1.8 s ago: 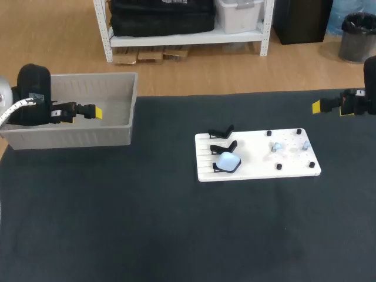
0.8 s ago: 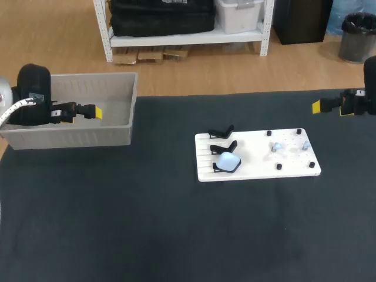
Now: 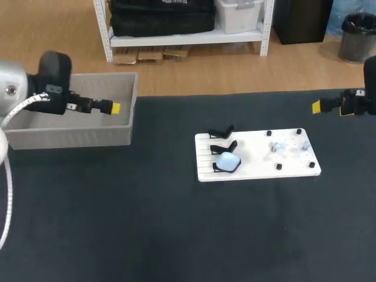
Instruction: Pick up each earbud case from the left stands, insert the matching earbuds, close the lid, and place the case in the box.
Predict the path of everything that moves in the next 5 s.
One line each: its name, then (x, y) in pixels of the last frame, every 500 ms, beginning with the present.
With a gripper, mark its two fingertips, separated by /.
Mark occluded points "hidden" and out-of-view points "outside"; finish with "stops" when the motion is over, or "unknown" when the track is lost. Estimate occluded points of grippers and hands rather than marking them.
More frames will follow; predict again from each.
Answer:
robot's left gripper: (92, 102)/(117, 108) (129, 97)/(145, 117) (160, 108)/(164, 134) (187, 131)/(187, 158) (203, 142)/(204, 169) (213, 148)/(216, 173) (217, 154)/(219, 168) (220, 156)/(222, 166) (221, 158)/(223, 167) (224, 157)/(226, 167) (226, 160)/(227, 166)

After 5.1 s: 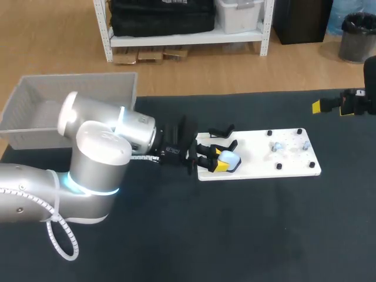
light blue earbud case: (229, 160) (231, 145) (232, 141) (232, 137) (233, 138) (231, 139) (229, 141) stops
robot's left gripper: (226, 160)/(227, 166) (231, 144)/(231, 151) (233, 135)/(233, 143) (233, 135)/(233, 144) (233, 135)/(233, 144) (233, 137)/(233, 145) (229, 140)/(229, 147) stops
robot's right gripper: (315, 111)/(341, 113) (315, 111)/(341, 113) (315, 111)/(341, 113) (315, 111)/(341, 113) (315, 111)/(341, 113) (307, 118)/(332, 116) (288, 134)/(313, 130) (268, 149)/(294, 142) (244, 158)/(272, 150) (234, 155)/(264, 149) (231, 151)/(261, 146)

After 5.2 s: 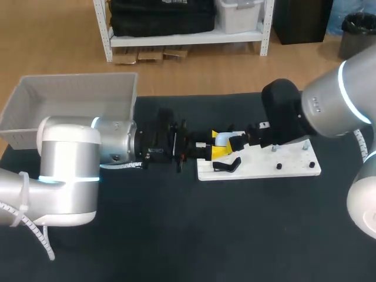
robot's right gripper: (231, 150)/(261, 146) (231, 149)/(261, 144) (231, 141)/(262, 137) (264, 124)/(295, 112) (294, 137)/(327, 123) (302, 147)/(324, 136) (304, 147)/(318, 141) (302, 150)/(316, 144) (303, 150)/(315, 145) (306, 150)/(313, 147) (307, 147)/(313, 145)

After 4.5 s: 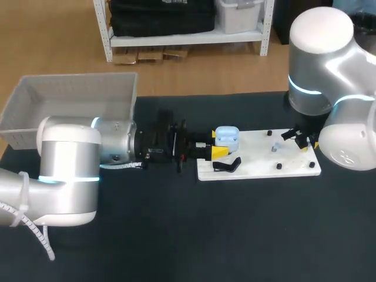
light blue earbud: (307, 145) (307, 139) (307, 132) (294, 124) (278, 123) (265, 122) (250, 126) (246, 124) (237, 125) (234, 128) (233, 130)
robot's right gripper: (306, 150)/(313, 147) (307, 147)/(313, 145) (308, 137)/(314, 134) (286, 127)/(293, 123) (279, 129)/(286, 126) (262, 126)/(270, 125) (248, 130)/(257, 131) (241, 127)/(249, 128) (236, 129)/(243, 131) (233, 134)/(240, 137) (232, 134)/(238, 136)

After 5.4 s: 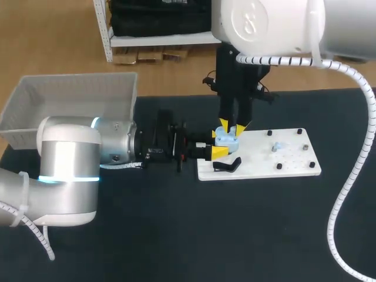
robot's right gripper: (232, 134)/(239, 137) (232, 135)/(238, 137) (232, 136)/(239, 138) (232, 138)/(238, 140) (230, 139)/(241, 142) (229, 123)/(244, 128) (264, 108)/(281, 113) (283, 126)/(305, 133) (275, 142)/(292, 146) (271, 144)/(287, 147) (274, 145)/(289, 149)

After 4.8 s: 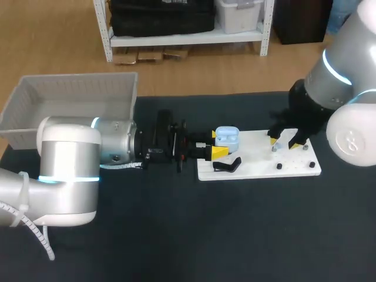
light blue earbud: (277, 146) (277, 146) (277, 146) (278, 147) (278, 147) (280, 144) (286, 127) (288, 112) (287, 106) (254, 115) (234, 123)
robot's right gripper: (274, 145)/(289, 148) (273, 146)/(287, 149) (273, 147)/(285, 150) (273, 148)/(284, 150) (276, 148)/(281, 149) (277, 146)/(283, 147) (286, 130)/(292, 131) (283, 115)/(290, 114) (283, 108)/(291, 108) (246, 121)/(252, 119) (232, 124)/(238, 121)

